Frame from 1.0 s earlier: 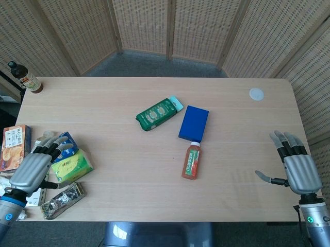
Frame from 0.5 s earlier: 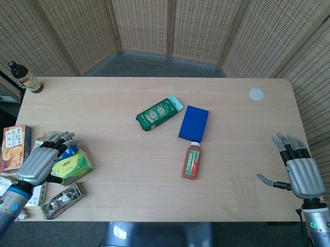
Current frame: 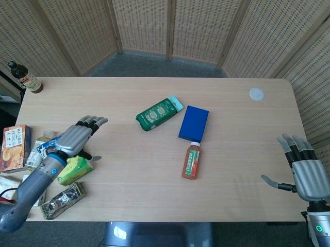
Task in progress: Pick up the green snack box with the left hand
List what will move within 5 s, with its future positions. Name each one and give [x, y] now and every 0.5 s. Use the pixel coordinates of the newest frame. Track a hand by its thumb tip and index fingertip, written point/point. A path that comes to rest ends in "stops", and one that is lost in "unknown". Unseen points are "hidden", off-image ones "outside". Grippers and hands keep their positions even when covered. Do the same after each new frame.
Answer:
green snack box: [159, 113] [159, 113] [159, 113] [158, 114] [153, 120] [150, 125] [150, 125] [150, 125] [153, 127] [162, 131] [166, 134]
left robot hand: [102, 157]/[108, 120] [130, 145]/[134, 112] [149, 144]/[152, 115] [154, 146]/[157, 119] [147, 152]/[148, 130] [147, 157]/[149, 136] [143, 147]/[147, 117] [143, 147]/[145, 120] [142, 155]/[144, 127] [156, 165]/[161, 136] [163, 159]/[170, 130]
right robot hand: [261, 175]/[277, 137] [274, 176]/[294, 138] [288, 178]/[312, 141] [287, 177]/[311, 140] [286, 177]/[309, 139] [285, 176]/[309, 138] [288, 178]/[312, 140] [292, 179]/[318, 142] [291, 179]/[317, 141] [294, 180]/[321, 142] [298, 181]/[326, 144]

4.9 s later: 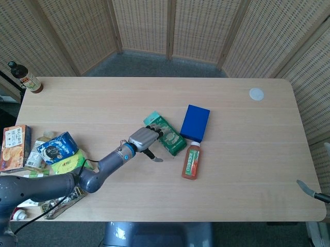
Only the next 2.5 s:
green snack box: [166, 134] [166, 134] [166, 134] [160, 139] [157, 135] [148, 107]
left robot hand: [163, 161]/[170, 131] [162, 153]/[171, 125] [170, 154]/[179, 129] [166, 156]/[174, 140] [162, 152]/[173, 134] [153, 128]/[164, 104]
right robot hand: [297, 180]/[325, 143] [303, 183]/[329, 146] [312, 185]/[329, 149] [313, 186]/[329, 150] [309, 185]/[329, 149] [300, 186]/[329, 148]

